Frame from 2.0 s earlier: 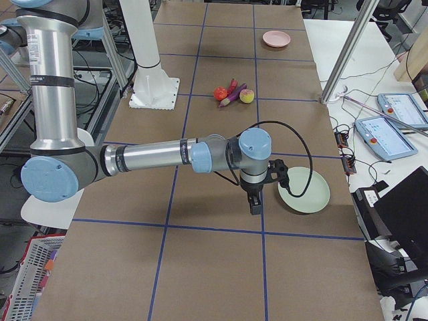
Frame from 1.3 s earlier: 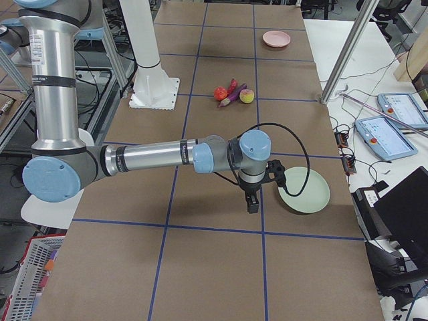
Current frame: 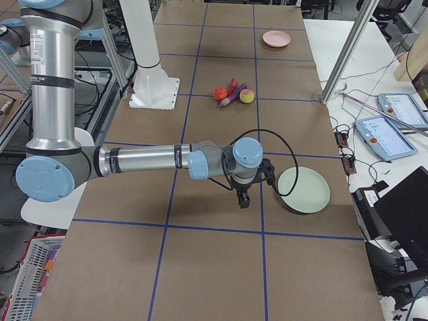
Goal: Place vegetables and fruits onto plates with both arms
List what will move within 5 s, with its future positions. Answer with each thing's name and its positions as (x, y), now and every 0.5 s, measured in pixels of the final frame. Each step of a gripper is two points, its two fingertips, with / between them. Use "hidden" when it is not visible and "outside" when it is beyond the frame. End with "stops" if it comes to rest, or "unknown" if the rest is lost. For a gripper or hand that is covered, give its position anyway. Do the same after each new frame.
red chili pepper: (232, 87) (232, 87) (232, 87) (232, 87) (232, 87) (232, 87) (232, 87) (236, 80) (241, 69) (246, 57) (259, 43)
robot's left gripper: (246, 1)/(244, 6) (246, 17)/(248, 21) (241, 36)/(248, 41) (235, 59)/(245, 65) (231, 74)/(243, 79) (228, 80)/(240, 84) (226, 82)/(237, 86) (227, 84)/(236, 87) (233, 81)/(238, 83) (249, 58)/(253, 60) (264, 37)/(266, 39)
robot's right gripper: (236, 181)/(241, 203) (235, 179)/(241, 200) (238, 175)/(244, 196) (245, 165)/(249, 185) (246, 162)/(251, 182) (248, 160)/(252, 180) (248, 159)/(253, 179) (248, 159)/(253, 179) (250, 157)/(255, 176) (261, 138)/(265, 157) (261, 119)/(263, 136)

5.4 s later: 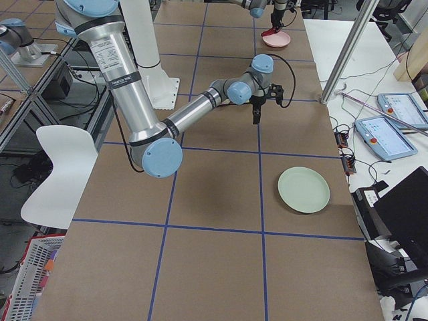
yellow-pink peach: hidden hidden (247, 96) (247, 96) (247, 96) (247, 96) (247, 96) (248, 96) (257, 98) (271, 102) (282, 128)
robot's left gripper: (272, 31)/(275, 34) (275, 33)/(277, 36) (276, 32)/(278, 36) (278, 27)/(284, 34) (279, 27)/(284, 34) (280, 26)/(285, 34) (280, 26)/(286, 34) (281, 26)/(286, 33) (282, 27)/(289, 33) (278, 37)/(287, 41) (266, 56)/(278, 60)
robot's right gripper: (255, 109)/(256, 124) (248, 99)/(247, 112) (244, 95)/(243, 108) (245, 89)/(242, 102) (251, 85)/(243, 97) (252, 88)/(243, 98) (252, 89)/(243, 99) (252, 90)/(244, 99) (256, 89)/(249, 98) (274, 97)/(267, 106) (300, 122)/(295, 133)

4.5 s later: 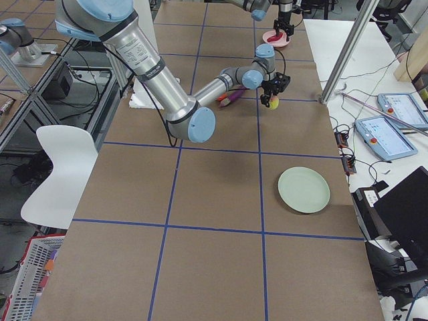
purple eggplant: (233, 96) (233, 96) (233, 96) (233, 96) (233, 96) (239, 91) (245, 87) (254, 75) (264, 59) (275, 43) (279, 37)
yellow-pink peach: (272, 102) (283, 130) (294, 158) (301, 179) (297, 188) stops
robot's left gripper: (277, 38)/(286, 43) (266, 57)/(277, 61) (252, 71)/(264, 76) (238, 82)/(249, 88) (233, 86)/(244, 93) (235, 90)/(243, 94) (245, 86)/(250, 88) (266, 64)/(271, 66) (283, 39)/(286, 41) (284, 34)/(287, 36) (281, 35)/(285, 39)
robot's right gripper: (275, 98)/(268, 107) (301, 124)/(297, 134) (308, 159)/(305, 170) (302, 173)/(299, 185) (303, 173)/(299, 188) (306, 170)/(303, 186) (308, 166)/(305, 182) (302, 145)/(299, 160) (282, 113)/(277, 127) (273, 103)/(267, 117) (270, 102)/(265, 116)

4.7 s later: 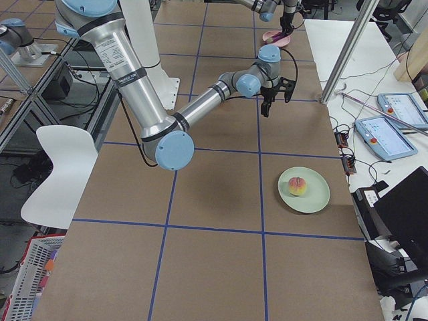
red pomegranate: hidden hidden hidden (221, 94) (221, 94) (221, 94) (235, 98) (250, 102) (267, 118) (287, 142) (306, 165)
robot's right gripper: (272, 102)/(266, 116) (267, 100)/(261, 114) (245, 92)/(238, 104) (227, 88)/(217, 99) (222, 87)/(212, 96) (224, 87)/(213, 97) (226, 89)/(217, 97) (243, 94)/(236, 102) (282, 120)/(276, 128) (306, 150)/(301, 158) (312, 166)/(308, 175)

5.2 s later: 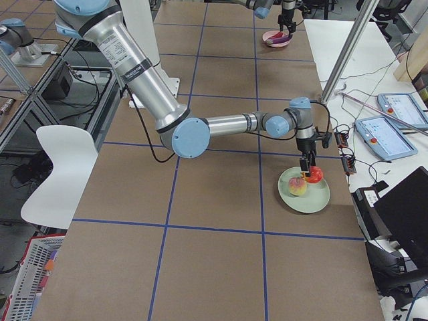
robot's left gripper: (281, 33)/(289, 38) (281, 32)/(289, 38) (273, 29)/(280, 34) (262, 23)/(264, 28) (258, 15)/(257, 21) (253, 8)/(251, 14) (246, 5)/(244, 10) (245, 1)/(244, 7) (244, 0)/(243, 7) (243, 2)/(241, 7) (241, 3)/(239, 8)
robot's right gripper: (313, 167)/(309, 176) (317, 167)/(314, 178) (314, 167)/(313, 181) (294, 161)/(295, 178) (272, 160)/(275, 178) (259, 165)/(263, 184) (254, 169)/(257, 189) (245, 175)/(246, 196) (239, 179)/(241, 200) (237, 181)/(239, 202) (234, 183)/(236, 204)

